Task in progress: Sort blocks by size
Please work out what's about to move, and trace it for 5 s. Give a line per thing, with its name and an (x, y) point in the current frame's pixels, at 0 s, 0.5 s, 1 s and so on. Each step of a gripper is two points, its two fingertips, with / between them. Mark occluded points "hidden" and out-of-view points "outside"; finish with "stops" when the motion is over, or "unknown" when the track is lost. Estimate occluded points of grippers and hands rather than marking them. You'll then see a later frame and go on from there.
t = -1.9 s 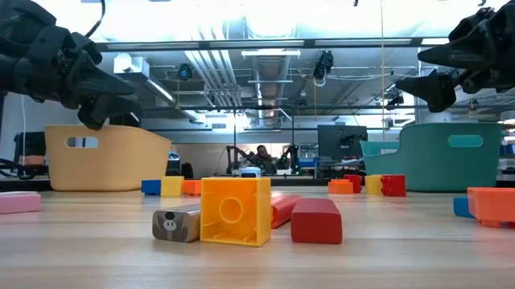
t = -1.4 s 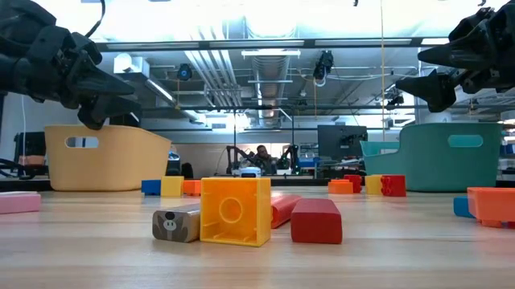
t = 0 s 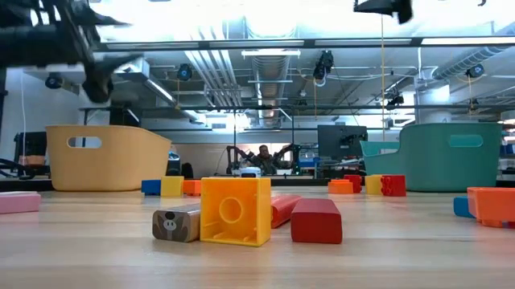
left gripper: (142, 55)/(133, 24) (135, 28)/(113, 4) (130, 4)/(109, 0) (143, 0)/(125, 0) (161, 2)/(149, 0) (166, 5)/(171, 0) (165, 11)/(163, 0) (166, 17)/(161, 0) stops
right gripper: (362, 0)/(353, 10) (310, 47)/(332, 66) (286, 90)/(316, 105) (266, 122)/(293, 132) (305, 155)/(332, 153) (321, 156)/(344, 152) (329, 171)/(349, 167) (339, 177)/(357, 173) (338, 181)/(357, 178) (335, 181)/(352, 179) (346, 160)/(363, 157)

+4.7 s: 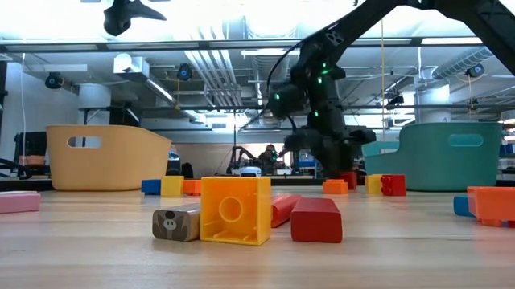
left gripper: (167, 20)/(163, 0) (168, 18)/(163, 0) (169, 17)/(164, 0) outside outside outside (13, 124)/(47, 122) (9, 152)/(39, 150) (6, 180)/(31, 178) (5, 203)/(24, 201) (11, 204)/(22, 201)
right gripper: (336, 180)/(351, 177) (353, 147)/(371, 144) (371, 114)/(390, 111) (344, 96)/(357, 92) (317, 78)/(323, 74) (325, 66)/(332, 67) (336, 50)/(344, 59) (332, 55)/(343, 64) (329, 60)/(342, 70) (327, 63)/(341, 74) (327, 63)/(340, 74)

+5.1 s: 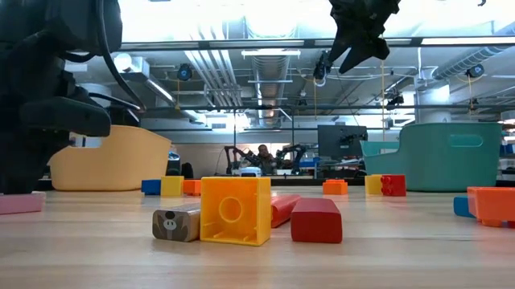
small orange plastic brick: (335, 187) (335, 187) (335, 187) (335, 187) (335, 187) (335, 187) (335, 187) (334, 187) (336, 174) (373, 116) hidden
long natural wood block: (18, 199) (71, 70) (125, 95) hidden hidden hidden hidden hidden hidden hidden hidden
left gripper: (12, 204)/(22, 201) (87, 74)/(93, 71) (121, 90)/(136, 93) (114, 122)/(148, 115) (146, 81)/(159, 70) (147, 63)/(161, 51) (166, 61)/(178, 50) (180, 60)/(192, 49) (180, 60)/(192, 48) (179, 57)/(192, 41) outside
right gripper: (327, 63)/(340, 74) (327, 61)/(336, 71) (311, 45)/(319, 59) (306, 54)/(316, 65) (274, 96)/(285, 108) (319, 117)/(338, 124) (326, 154)/(342, 156) (332, 186)/(344, 183) (337, 181)/(346, 176) (371, 123)/(380, 118) (373, 112)/(389, 110)

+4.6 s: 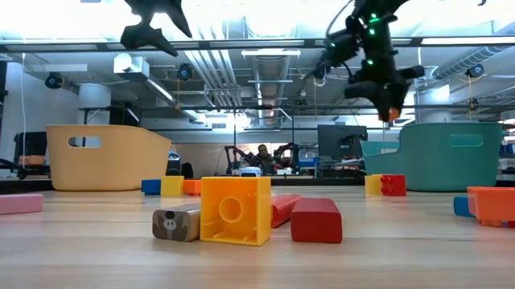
long pink block: (18, 204) (18, 204) (18, 204) (18, 204) (18, 204) (17, 205) (54, 94) (142, 74) hidden hidden hidden
left gripper: (178, 56)/(192, 38) outside outside (35, 108)/(44, 102) (9, 198)/(22, 189) (4, 215)/(14, 207) (74, 93)/(81, 88) (142, 73)/(153, 73) (115, 122)/(135, 120) (147, 81)/(165, 75) (169, 52)/(186, 41)
right gripper: (385, 121)/(396, 116) (369, 110)/(387, 108) (355, 100)/(376, 102) (346, 101)/(368, 107) (346, 105)/(367, 112) (340, 103)/(361, 110) (334, 100)/(356, 109) (316, 89)/(338, 102) (315, 89)/(340, 103) (300, 101)/(319, 110) (277, 103)/(290, 108)

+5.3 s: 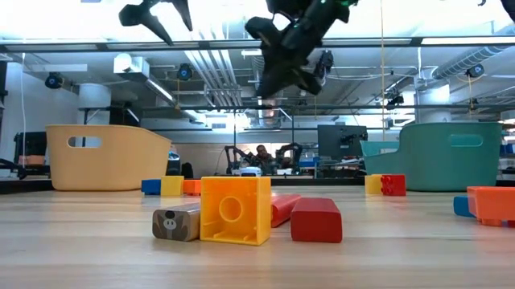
long yellow block: hidden hidden hidden hidden hidden hidden (263, 195) (266, 195) (265, 195) (265, 144) (269, 42)
left gripper: (172, 46)/(192, 31) (171, 22)/(190, 12) (167, 5)/(187, 0) (161, 4)/(182, 1) (162, 18)/(180, 5) (162, 19)/(180, 6) (162, 17)/(179, 5) (165, 15)/(179, 3) (176, 12)/(179, 0) (181, 14)/(183, 0) outside
right gripper: (257, 96)/(264, 99) (227, 141)/(233, 143) (223, 167)/(229, 168) (244, 155)/(250, 155) (207, 129)/(212, 131) (214, 183)/(220, 183) (259, 186)/(267, 185) (262, 178)/(276, 176) (258, 195)/(270, 192) (263, 143)/(275, 141) (268, 34)/(276, 41)

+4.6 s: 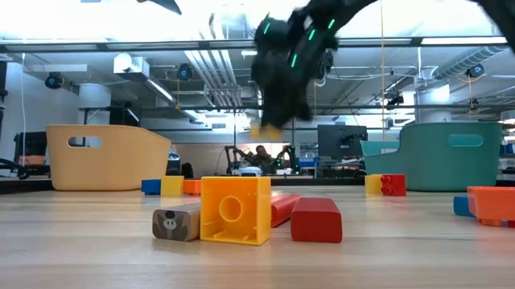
long yellow block: (266, 131) (270, 20) hidden hidden hidden hidden hidden (109, 116) hidden hidden hidden
left gripper: (182, 14)/(183, 0) outside outside outside outside outside outside (109, 108)/(117, 107) (129, 68)/(139, 64) (154, 18)/(165, 11) (158, 11)/(169, 5)
right gripper: (264, 130)/(277, 128) (269, 10)/(275, 19) (257, 5)/(262, 10) (245, 0)/(249, 0) (249, 0)/(253, 0) (253, 0)/(257, 0) (261, 28)/(267, 38) (264, 58)/(270, 71) (252, 86)/(262, 98) (237, 112)/(249, 124) (216, 143)/(234, 150)

